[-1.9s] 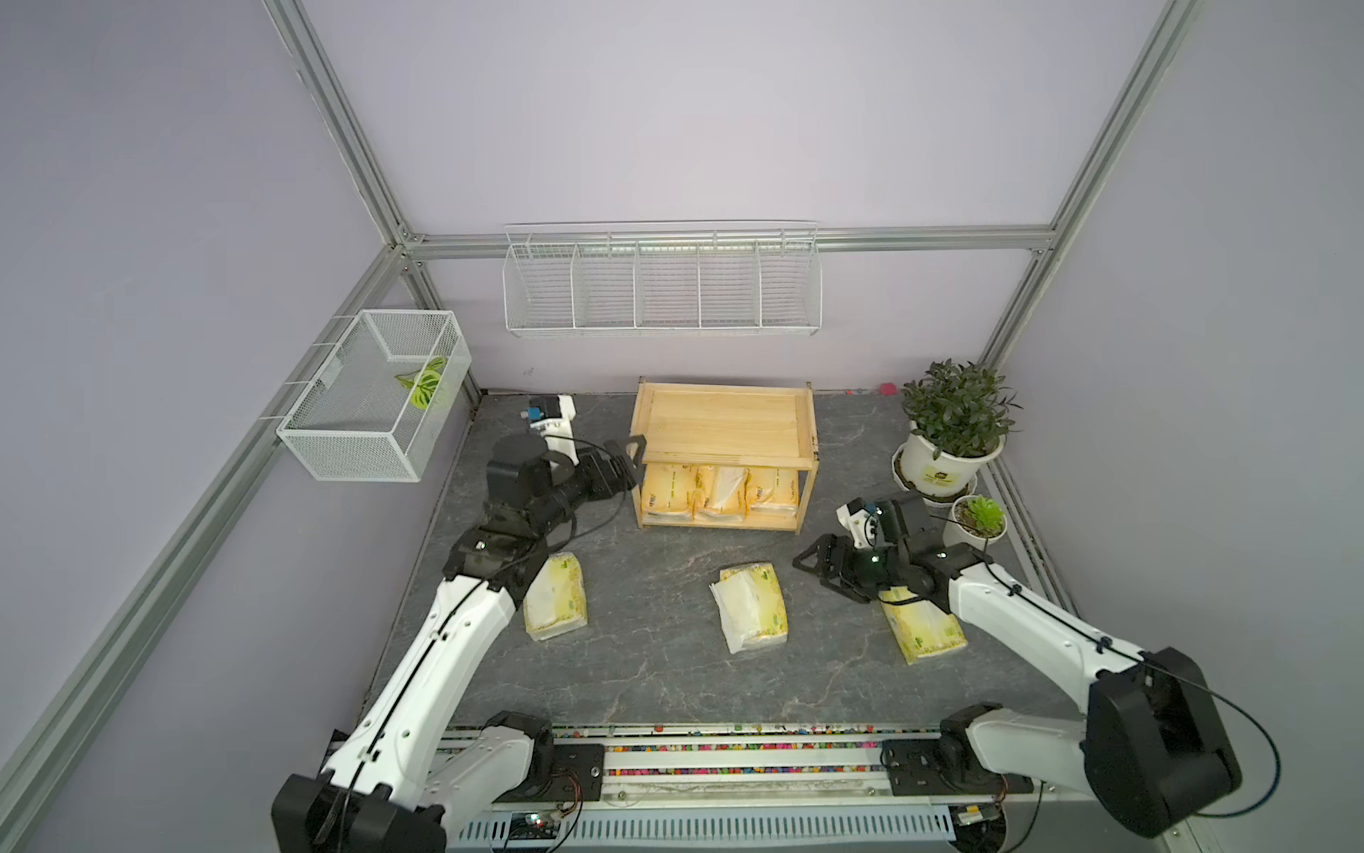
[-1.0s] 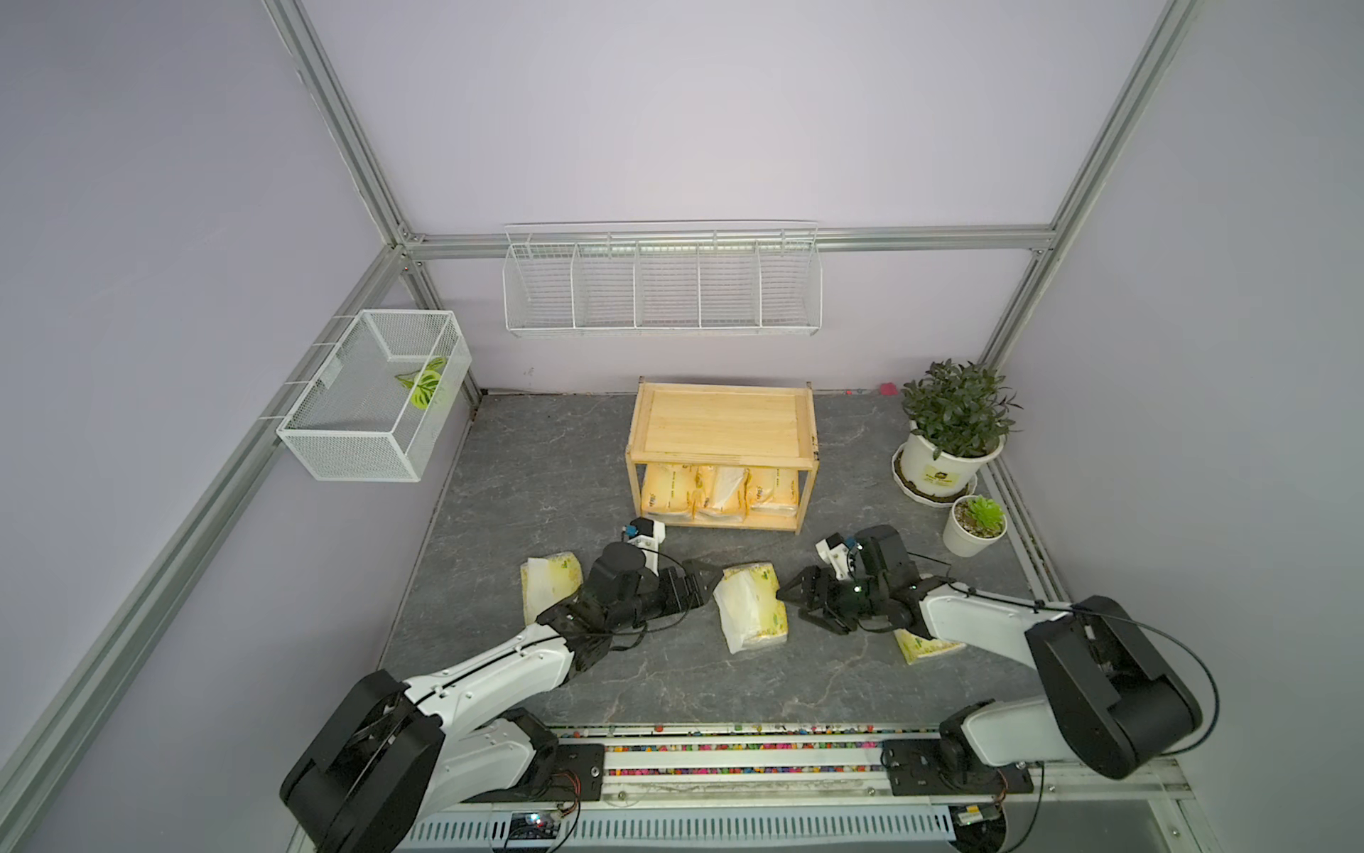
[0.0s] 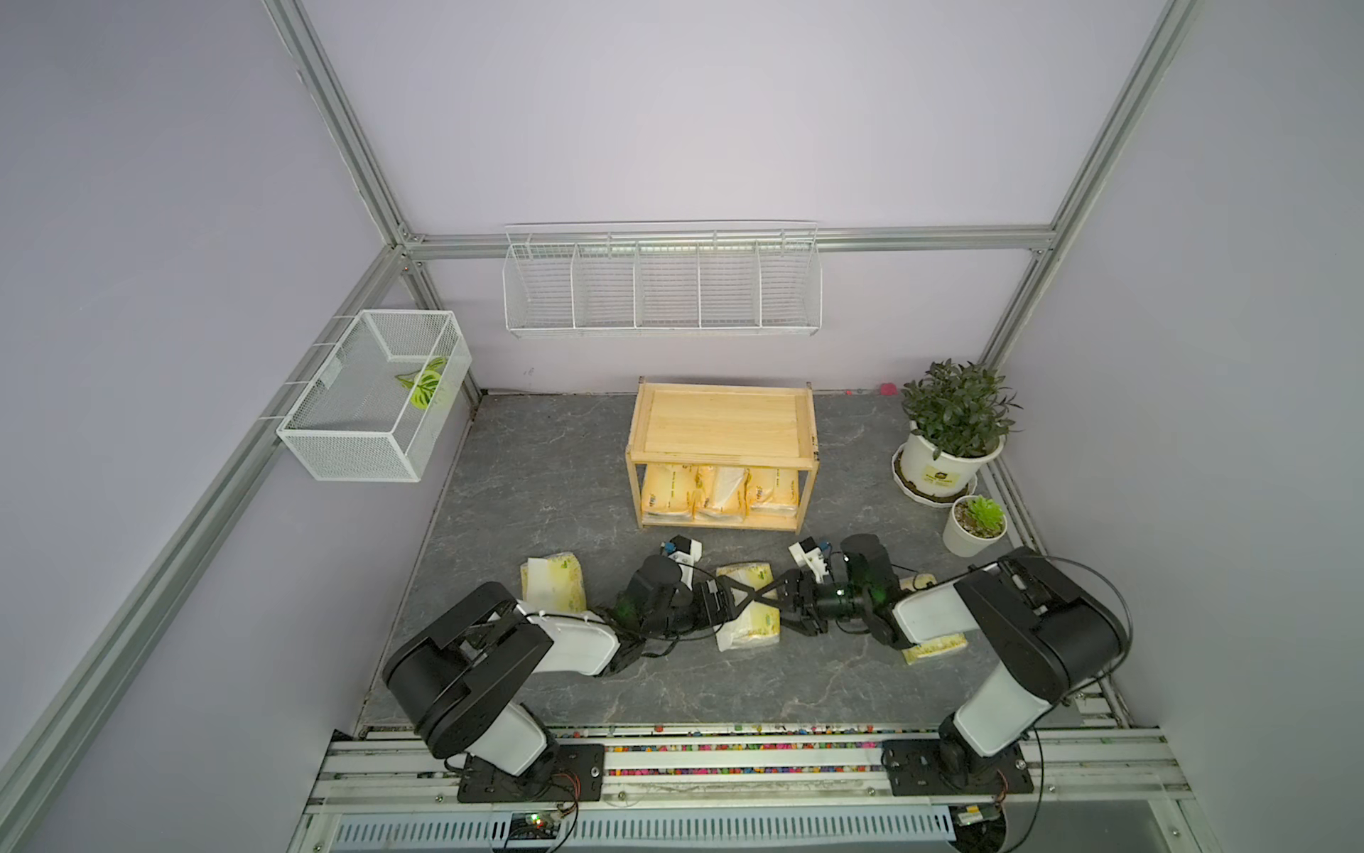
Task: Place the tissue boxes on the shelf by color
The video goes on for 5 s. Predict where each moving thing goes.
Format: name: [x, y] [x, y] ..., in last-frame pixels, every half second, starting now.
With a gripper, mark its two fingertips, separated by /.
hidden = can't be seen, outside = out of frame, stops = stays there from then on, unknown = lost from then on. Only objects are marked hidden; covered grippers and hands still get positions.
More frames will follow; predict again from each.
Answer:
yellow tissue pack: [746, 606] [748, 592] [750, 579] [739, 505] [707, 433] [676, 414] [666, 414] stops
robot's left gripper: [719, 607]/[754, 594] [720, 605]/[754, 593] [695, 542]/[735, 531] [569, 448]/[616, 421] [562, 457]/[611, 430] [559, 457]/[609, 430] [558, 461]/[608, 434] [558, 461]/[608, 434] [561, 461]/[610, 435] [562, 467]/[611, 441] [524, 511]/[573, 474]
robot's right gripper: [754, 597]/[767, 615] [756, 605]/[762, 616] [762, 592]/[766, 600] [763, 516]/[767, 523] [718, 422]/[724, 431] [686, 408]/[693, 418] [672, 406]/[687, 428] [691, 408]/[719, 429] [669, 397]/[698, 416] [660, 405]/[691, 421] [679, 434]/[712, 437]

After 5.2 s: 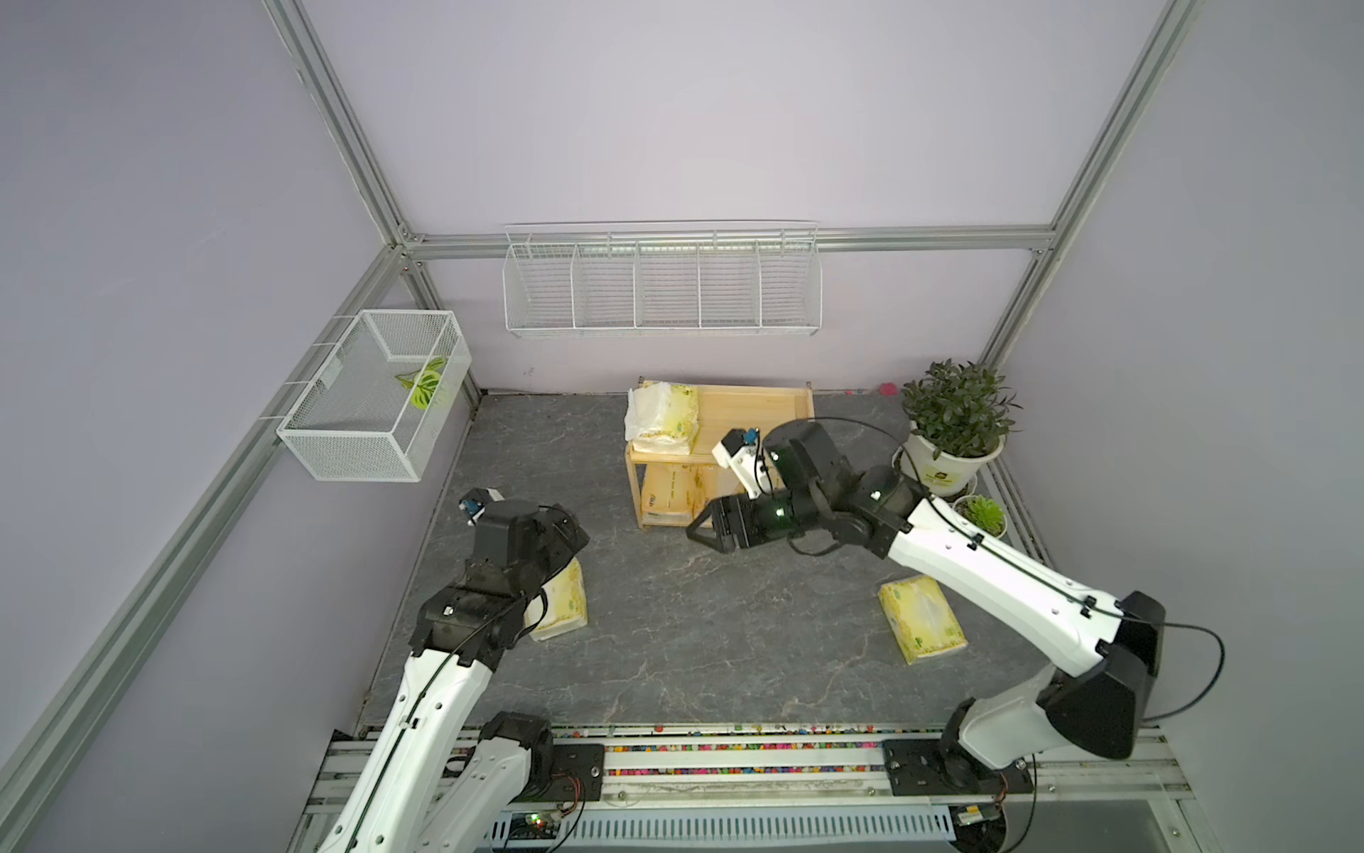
yellow tissue pack: [554, 595] [554, 595] [554, 595] [560, 594] [580, 592] [603, 588] [611, 585] [610, 588] [612, 588] [613, 569] [664, 477]
robot's left gripper: [523, 556]/[571, 516] [503, 607]/[541, 555] [496, 621]/[523, 566] [521, 603]/[545, 552] [546, 588]/[570, 541] [574, 598]/[600, 553] [582, 594]/[609, 550] [584, 592]/[611, 550] [579, 588]/[608, 545] [524, 514]/[559, 470] [518, 489]/[557, 448]
robot's right gripper: [688, 533]/[720, 525] [637, 614]/[670, 598] [606, 603]/[640, 590] [644, 594]/[677, 587] [653, 581]/[685, 580] [648, 585]/[678, 590] [624, 580]/[650, 588] [607, 589]/[626, 599] [623, 601]/[630, 604] [622, 577]/[628, 580] [667, 497]/[671, 500]

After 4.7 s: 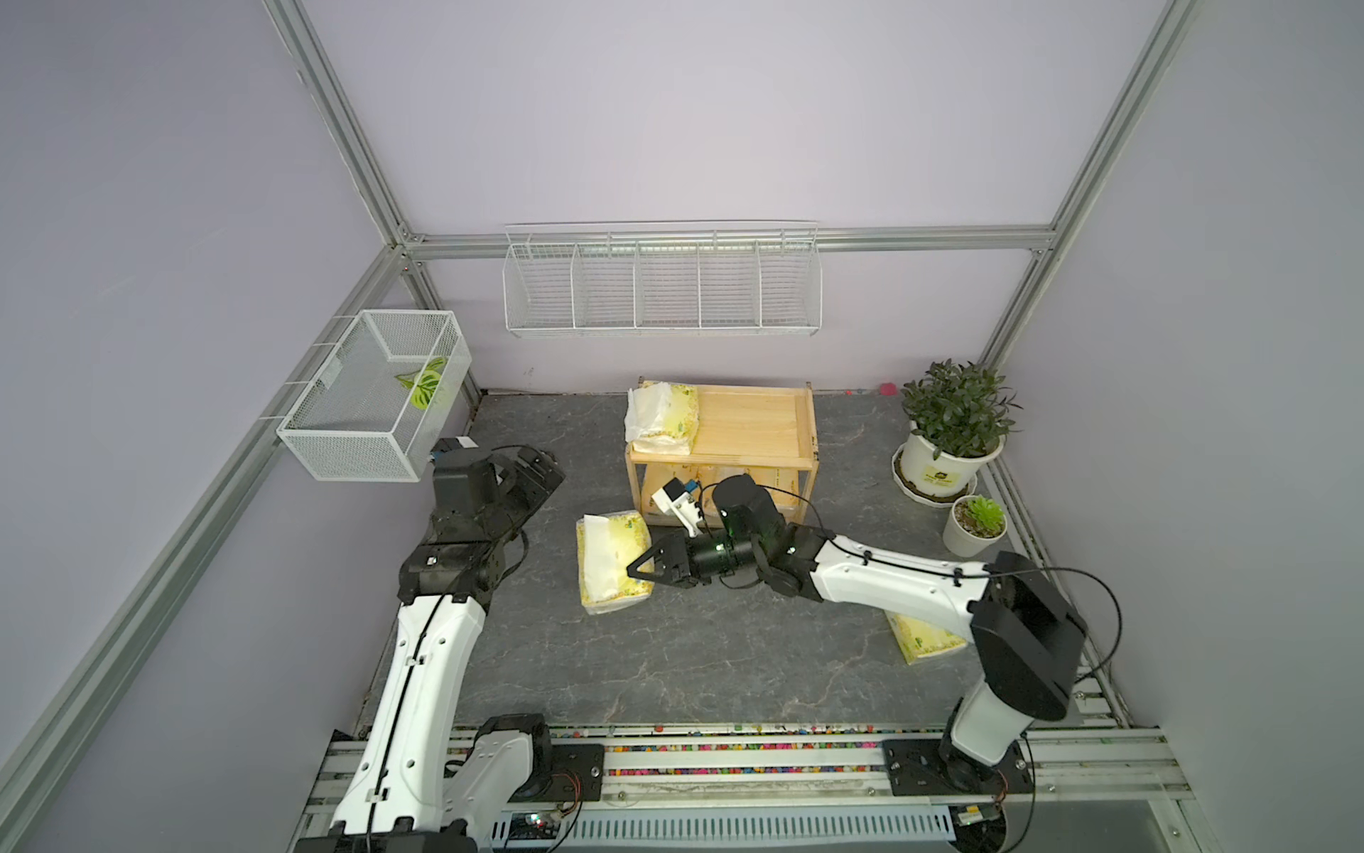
yellow tissue pack: [614, 561] [688, 435] [710, 426] [731, 417] [736, 417] [729, 422] stops
robot's left gripper: [516, 497]/[553, 453] [525, 489]/[564, 449] [548, 480]/[590, 446] [555, 477]/[597, 445] [557, 474]/[599, 443] [557, 474]/[600, 443] [560, 474]/[603, 444] [563, 473]/[606, 443] [564, 473]/[606, 443] [566, 473]/[609, 444] [574, 473]/[618, 445]
robot's right gripper: [627, 572]/[633, 574] [700, 457]/[704, 460] [760, 412]/[765, 418] [753, 421]/[759, 427] [733, 421]/[741, 429] [740, 414]/[769, 431] [734, 405]/[765, 418] [711, 411]/[743, 422] [747, 399]/[780, 411] [719, 420]/[752, 430] [724, 416]/[758, 426]

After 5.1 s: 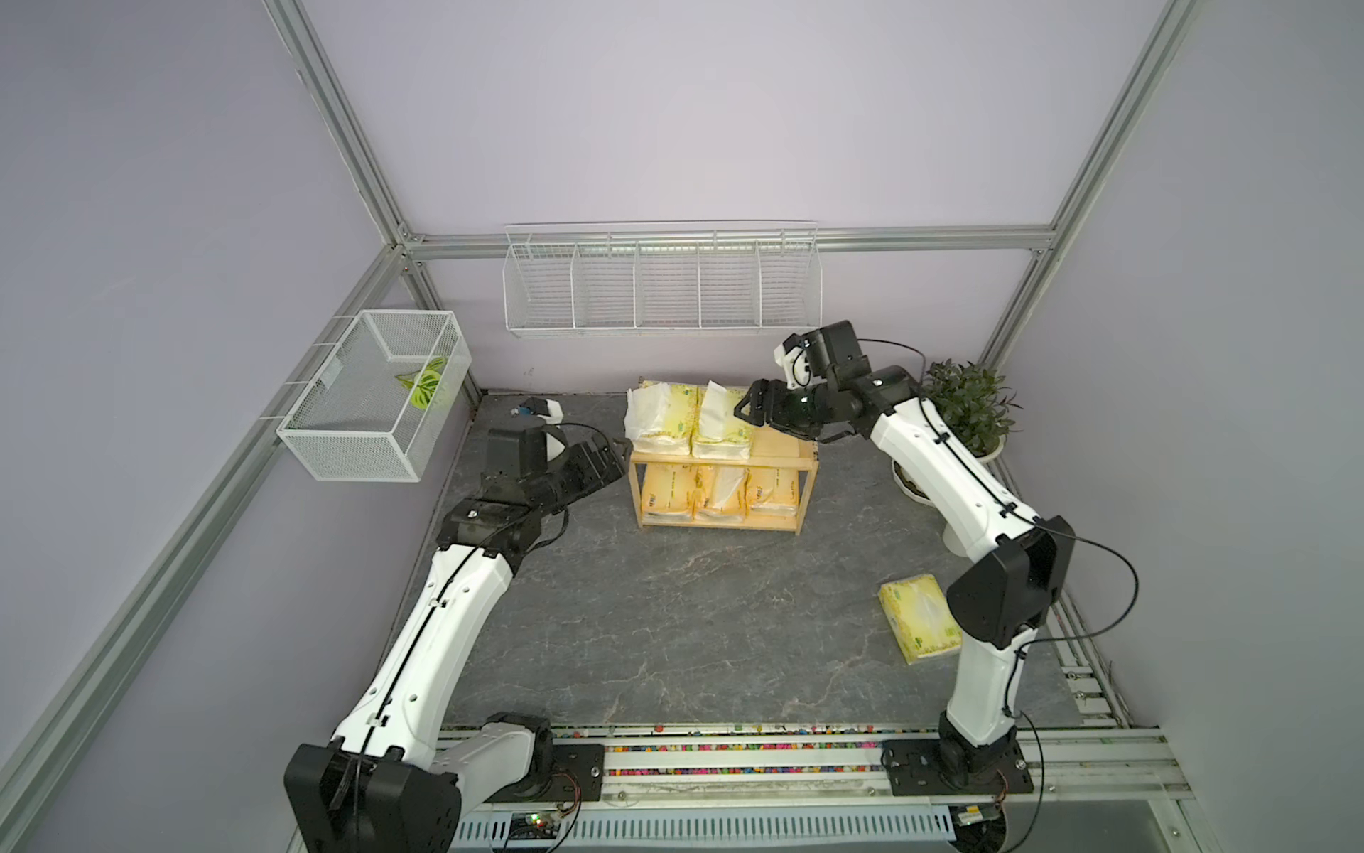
yellow tissue pack: [921, 616] [921, 616] [921, 616] [918, 617] [870, 620] [820, 621] [810, 621] [810, 621] [797, 614] [794, 611] [801, 601]
robot's left gripper: [585, 469]/[630, 444] [697, 507]/[748, 500] [737, 531]/[790, 530] [743, 527]/[796, 529] [744, 525]/[796, 528] [726, 579]/[775, 581] [743, 600]/[785, 596] [758, 609]/[797, 601] [771, 608]/[806, 597] [772, 607]/[807, 596] [777, 584]/[816, 575]
robot's right gripper: [737, 411]/[771, 422] [856, 419]/[890, 436] [924, 539]/[961, 570] [927, 580]/[963, 614] [876, 581]/[905, 614] [810, 593]/[841, 621] [824, 605]/[856, 632] [814, 621]/[840, 647] [800, 613]/[817, 636] [797, 609]/[809, 628] [813, 619]/[820, 626]

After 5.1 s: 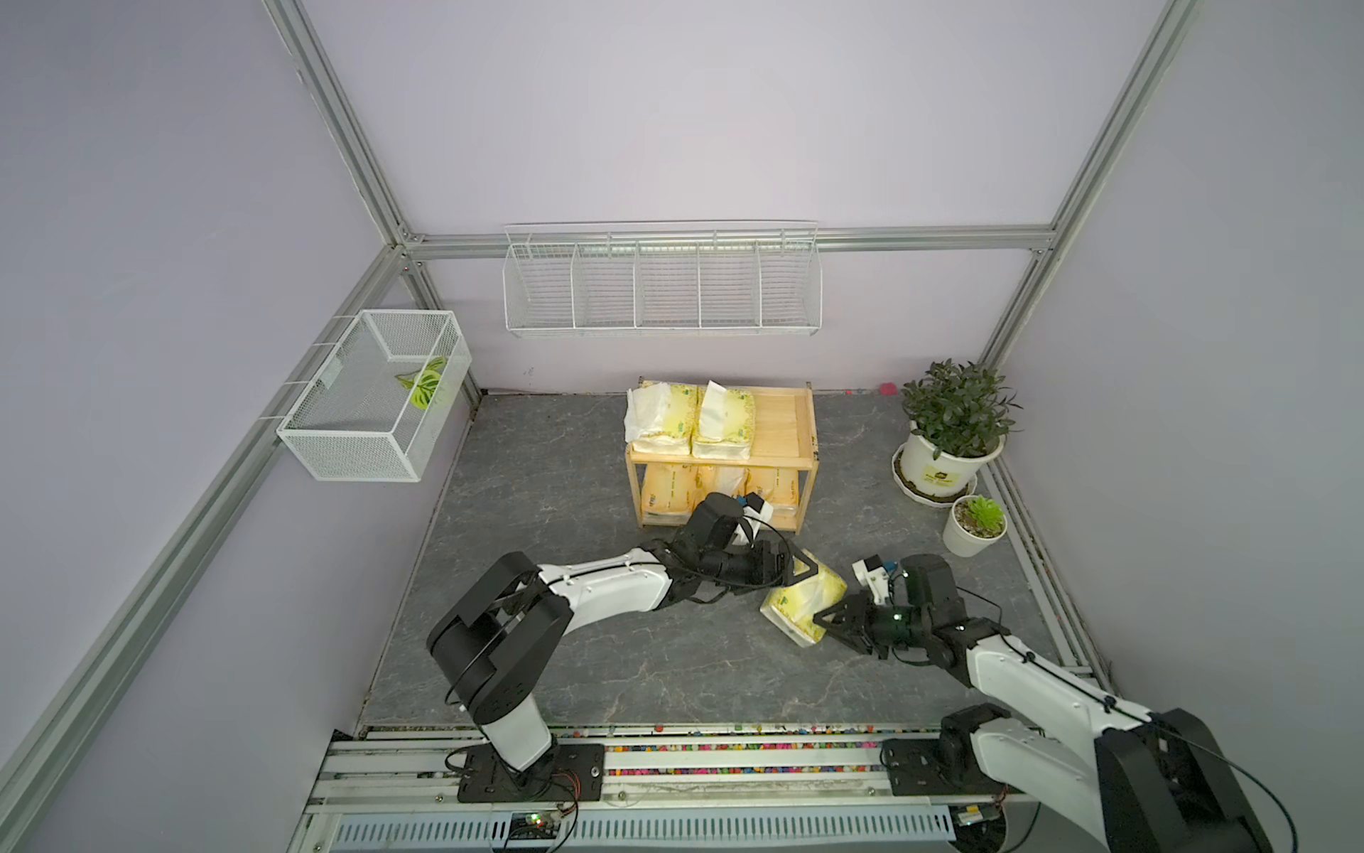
yellow tissue pack: [804, 599] [799, 603] [795, 608] [795, 608] [797, 606] [797, 591] [798, 552] [801, 492] [792, 436] [787, 419] [784, 420]
robot's left gripper: [779, 579]/[817, 571] [752, 544]/[797, 539] [746, 573]/[790, 570] [757, 600]/[794, 594] [769, 603]/[783, 600] [772, 605]/[786, 602] [781, 568]/[796, 566] [783, 502]/[800, 499] [775, 422]/[796, 417] [764, 407]/[806, 399] [730, 373]/[778, 365]
robot's right gripper: [814, 619]/[820, 626] [819, 594]/[824, 599] [814, 612]/[836, 634] [808, 612]/[827, 631] [807, 613]/[817, 623] [807, 593]/[816, 600] [813, 564]/[819, 570] [808, 493]/[814, 499] [804, 424]/[810, 431] [808, 414]/[816, 423] [806, 397]/[816, 410]

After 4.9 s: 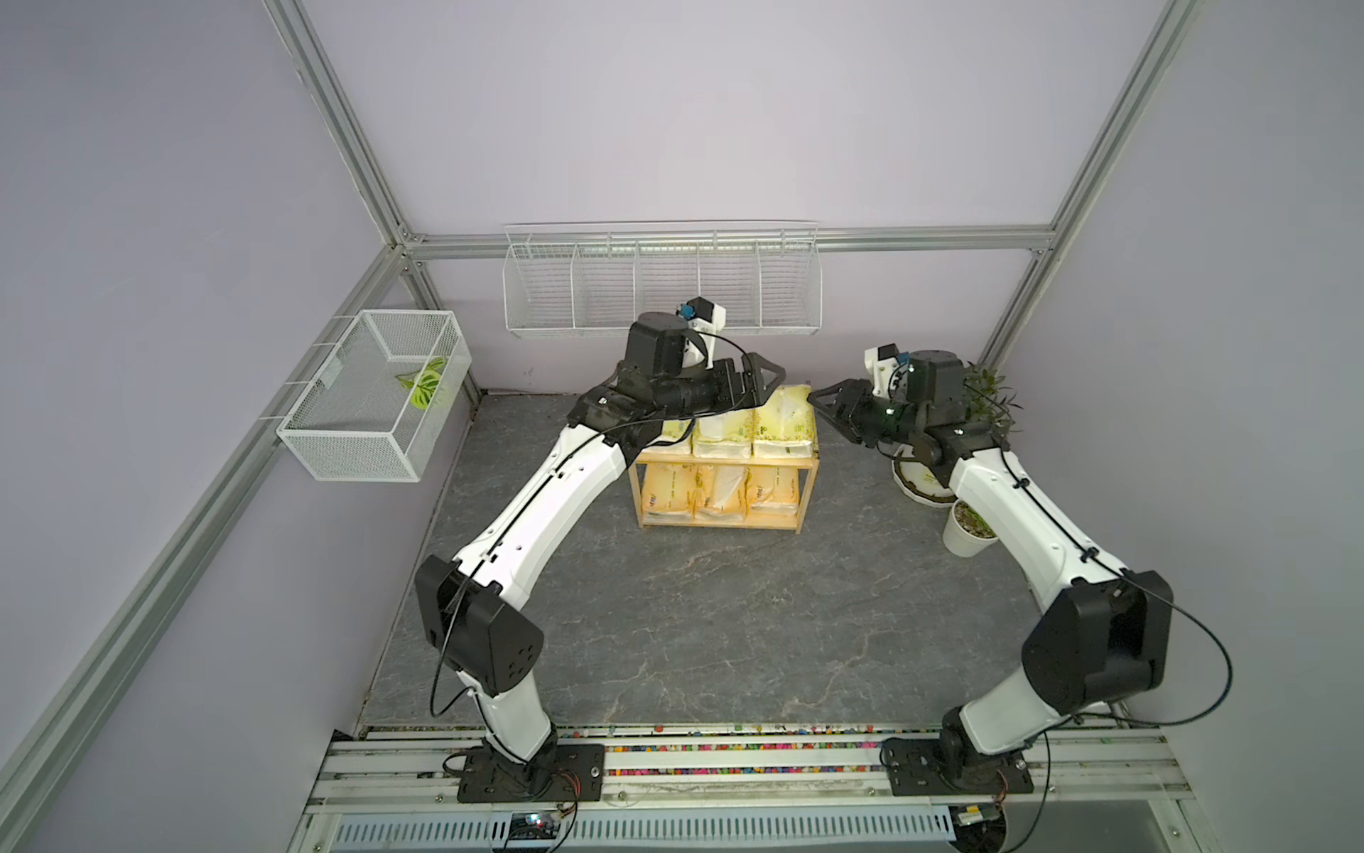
robot's left gripper: [739, 382]/[785, 374] [709, 386]/[759, 379] [691, 385]/[744, 378] [586, 409]/[652, 401] [491, 476]/[555, 457] [471, 508]/[531, 487] [495, 529]/[551, 514] [519, 514]/[571, 506] stops
robot's right gripper: [808, 397]/[819, 410] [789, 396]/[800, 408] [821, 379]/[841, 400] [865, 415]/[896, 431] [888, 448]/[941, 464] [897, 493]/[954, 504] [886, 513]/[939, 520] stops

